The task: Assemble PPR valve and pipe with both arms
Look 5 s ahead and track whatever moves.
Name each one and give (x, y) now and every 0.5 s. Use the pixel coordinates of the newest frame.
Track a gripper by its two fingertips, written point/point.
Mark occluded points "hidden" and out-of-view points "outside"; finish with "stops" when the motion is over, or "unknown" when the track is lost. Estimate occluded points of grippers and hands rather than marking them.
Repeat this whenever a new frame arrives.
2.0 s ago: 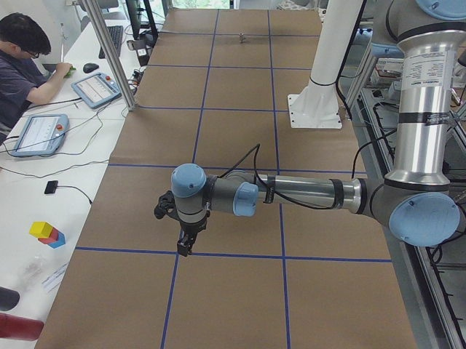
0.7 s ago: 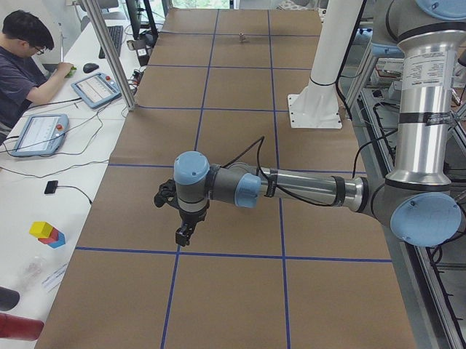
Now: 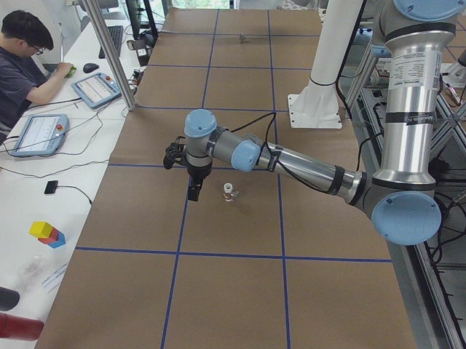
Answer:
white and brass PPR valve: (229, 192) (229, 192) (229, 192) (229, 192) (229, 192) (229, 192) (229, 192) (229, 192) (229, 192) (228, 187) (226, 175)
robot's left gripper: (194, 201)/(202, 180) (213, 190)/(215, 170) (223, 191)/(225, 172) (225, 192)/(227, 174) (225, 195)/(227, 177) (227, 197)/(230, 180) (229, 198)/(231, 181) (229, 198)/(231, 183) (229, 197)/(231, 185) (229, 196)/(230, 187) (229, 186)/(230, 178)

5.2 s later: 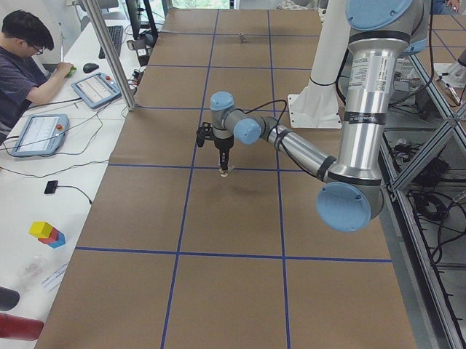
white and brass PPR valve: (225, 169) (228, 131) (229, 98) (221, 96) (219, 99) (217, 101) stops
robot's left gripper: (225, 169)/(226, 162) (225, 123)/(226, 117) (230, 97)/(230, 92) (222, 96)/(222, 91) (218, 98)/(219, 93) (217, 101)/(217, 97) (217, 103)/(217, 98) (217, 104)/(218, 99) (218, 104)/(219, 99) (218, 106)/(219, 97) (215, 99)/(217, 88)

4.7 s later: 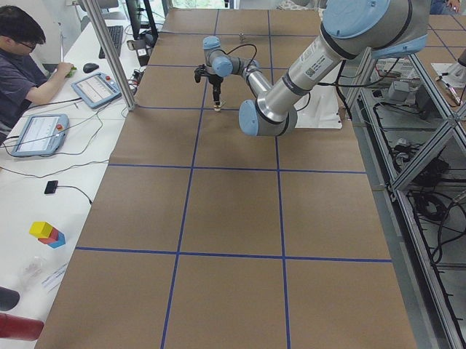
robot's left gripper: (218, 105)/(219, 95) (212, 92)/(213, 80) (215, 99)/(218, 86) (216, 104)/(219, 90) stops
robot's right gripper: (229, 11)/(230, 6) (228, 11)/(229, 6) (229, 14)/(229, 9) (228, 23)/(227, 18) (231, 28)/(231, 23) (240, 34)/(238, 29) (242, 39)/(240, 33) (243, 41)/(241, 35) (244, 42)/(242, 37) stops

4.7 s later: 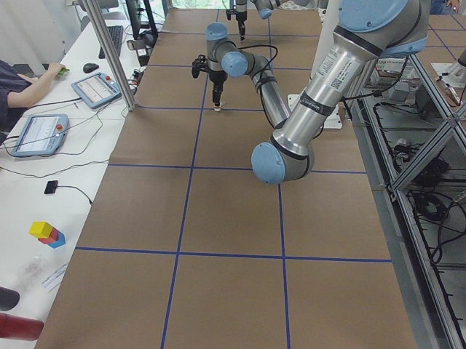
small metal pipe fitting: (242, 38) (242, 38) (242, 38) (241, 37) (239, 33) (236, 31) (230, 40) (224, 49) (220, 62) (217, 79) (216, 87)
robot's left gripper: (217, 106)/(221, 92) (217, 107)/(221, 93) (218, 107)/(221, 93) (218, 107)/(221, 93) (218, 107)/(221, 93) (217, 108)/(221, 94) (209, 119)/(215, 106) (198, 145)/(208, 131) (197, 159)/(207, 145) (197, 163)/(208, 148) (197, 163)/(208, 148)
robot's right gripper: (244, 43)/(243, 39) (244, 43)/(243, 39) (244, 43)/(243, 40) (244, 42)/(243, 40) (244, 42)/(243, 40) (235, 32)/(235, 30) (220, 24)/(220, 22) (221, 40)/(222, 38) (218, 68)/(219, 65) (217, 82)/(218, 79) (216, 89)/(217, 86)

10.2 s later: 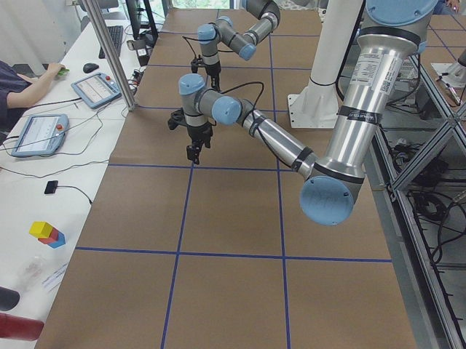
robot's left gripper: (197, 163)/(208, 149) (197, 163)/(207, 148) (197, 163)/(208, 148) (197, 163)/(208, 148) (197, 163)/(208, 148) (197, 163)/(208, 148) (197, 163)/(208, 149) (197, 163)/(208, 148) (196, 162)/(206, 147) (184, 185)/(197, 167) (182, 213)/(193, 191)
robot's right gripper: (218, 95)/(218, 92) (218, 95)/(218, 92) (218, 95)/(219, 92) (218, 96)/(218, 93) (218, 96)/(218, 93) (218, 97)/(218, 92) (217, 97)/(218, 91) (214, 92)/(216, 83) (212, 58)/(213, 48) (214, 22)/(211, 14) (221, 5)/outside

